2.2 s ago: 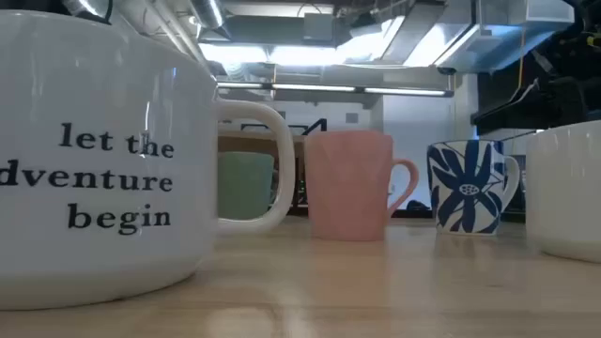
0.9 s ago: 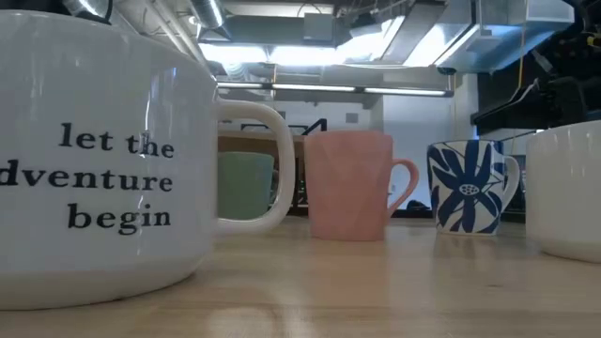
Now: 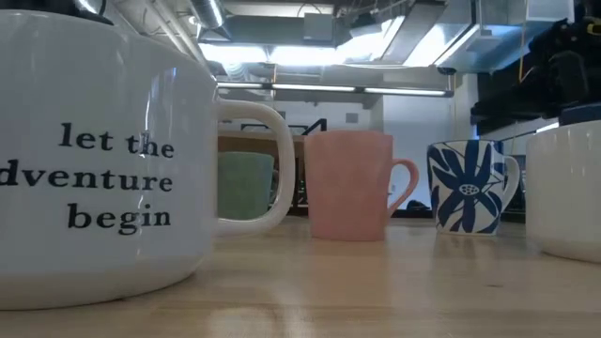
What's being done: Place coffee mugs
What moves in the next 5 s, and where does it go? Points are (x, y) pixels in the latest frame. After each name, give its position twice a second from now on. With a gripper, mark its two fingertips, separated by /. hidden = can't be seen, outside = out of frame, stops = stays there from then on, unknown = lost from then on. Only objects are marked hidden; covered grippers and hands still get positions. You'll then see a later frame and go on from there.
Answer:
blue and white floral mug: (469, 187) (469, 187) (469, 187) (469, 187) (469, 187) (469, 187) (469, 187) (470, 186) (451, 147) (386, 69) (317, 59)
robot's left gripper: (173, 102)/(167, 87) (175, 60)/(167, 38) outside outside outside outside outside outside outside stops
robot's right gripper: (472, 108)/(469, 112) (467, 63)/(466, 74) outside/(469, 15) outside/(436, 0) (519, 72)/(470, 81) (530, 135)/(476, 134) (520, 171)/(473, 165) (492, 171)/(486, 170) (476, 142)/(475, 142) (395, 33)/(394, 33) (311, 48)/(311, 48)

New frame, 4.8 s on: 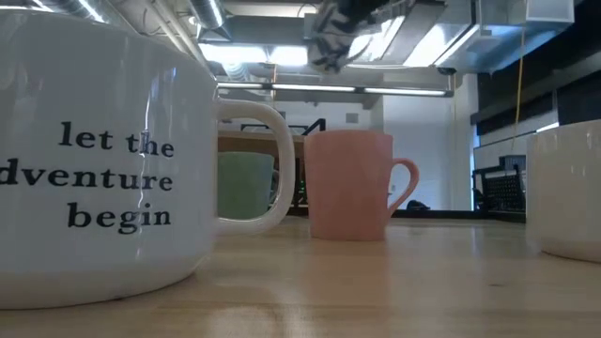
blue and white floral mug: (332, 39) (293, 88) (294, 91) (294, 100) (292, 100) (287, 103) (282, 104) (279, 104) stops
robot's left gripper: outside outside outside outside outside outside outside outside (245, 49)/(249, 40) (236, 26)/(241, 15) (231, 23)/(235, 11)
robot's right gripper: (339, 31)/(339, 31) (299, 79)/(299, 79) (302, 81)/(302, 81) (303, 92)/(303, 92) (304, 92)/(302, 92) (295, 89)/(292, 88) (292, 86)/(283, 81) (303, 64)/(296, 61) (322, 68)/(312, 65) (290, 67)/(282, 62) (271, 53)/(270, 52)

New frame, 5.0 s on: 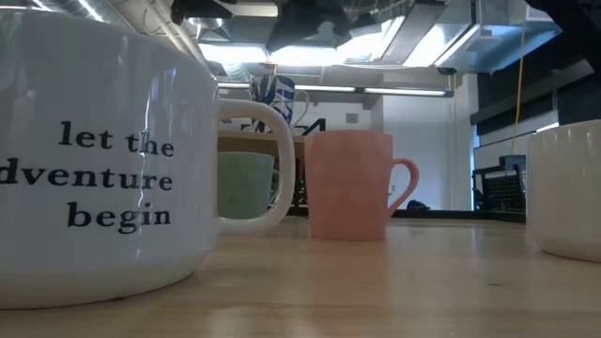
robot's left gripper: (231, 23)/(235, 11) (230, 24)/(235, 12) (230, 25)/(235, 13) (230, 26)/(234, 14) (229, 27)/(234, 15) (225, 25)/(230, 13) (220, 25)/(225, 14) (218, 26)/(223, 14) (214, 33)/(219, 21) (213, 34)/(219, 22) (211, 39)/(219, 30)
robot's right gripper: (271, 53)/(270, 52) (269, 87)/(269, 87) (274, 95)/(274, 95) (278, 97)/(278, 97) (274, 81)/(274, 81) (251, 85)/(251, 85) (267, 95)/(267, 95) (266, 76)/(266, 76) (279, 77)/(276, 73) (279, 95)/(273, 88) (285, 104)/(278, 98)

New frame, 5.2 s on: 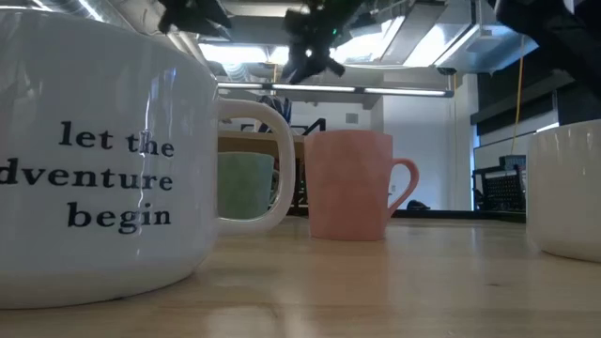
pink mug: (353, 185) (353, 185) (353, 185) (353, 185) (353, 185) (353, 185) (353, 185) (353, 185) (353, 185) (356, 185) (345, 152)
robot's left gripper: (222, 45)/(231, 38) (234, 95)/(240, 92) (248, 117)/(248, 117) (259, 125)/(259, 125) (260, 125)/(260, 125) (243, 56)/(246, 51) outside outside outside stops
robot's right gripper: (289, 84)/(283, 77) (316, 41)/(311, 35) (324, 25)/(320, 18) (326, 26)/(321, 20) (327, 27)/(322, 21) (367, 33)/(357, 35) outside (382, 66)/(341, 69) (401, 142)/(359, 138) (407, 185)/(368, 177) (387, 177)/(386, 177)

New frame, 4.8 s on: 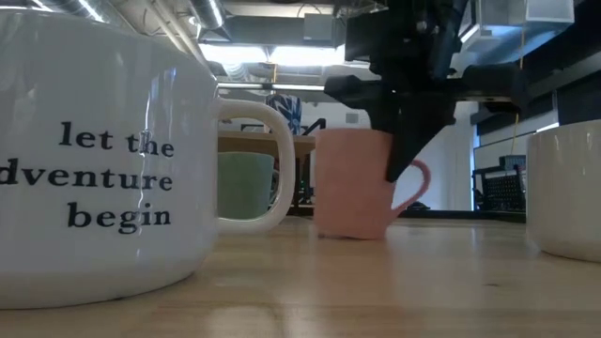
pink mug: (361, 184) (321, 103) (301, 90) (281, 76) (279, 82) (288, 94) (294, 98) (294, 101) (290, 104) (290, 105) (292, 108)
robot's right gripper: (387, 182)/(382, 181) (341, 98)/(341, 98) (288, 35)/(288, 35) (283, 56)/(283, 56) (295, 89)/(295, 89) (305, 95)/(305, 95) (311, 102)/(311, 102) (312, 102)/(309, 101) (312, 102)/(301, 98) (316, 102)/(307, 97) (317, 103)/(308, 97)

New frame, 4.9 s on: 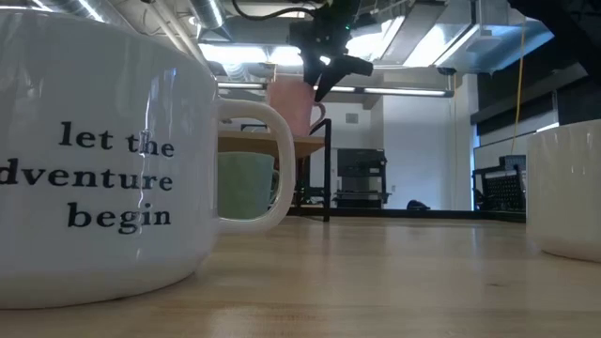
green mug: (243, 187) (243, 187) (243, 187) (243, 187) (243, 187) (244, 187) (250, 186) (230, 68) (236, 72) (229, 70) (215, 60)
robot's right gripper: (316, 102)/(308, 97) (316, 100)/(307, 96) (315, 53)/(304, 52) (264, 96)/(244, 89) (259, 159)/(242, 149) (260, 180)/(245, 172) (268, 181)/(267, 180) (248, 68)/(247, 68) (249, 76)/(249, 76) (240, 67)/(240, 67) (243, 71)/(243, 70)

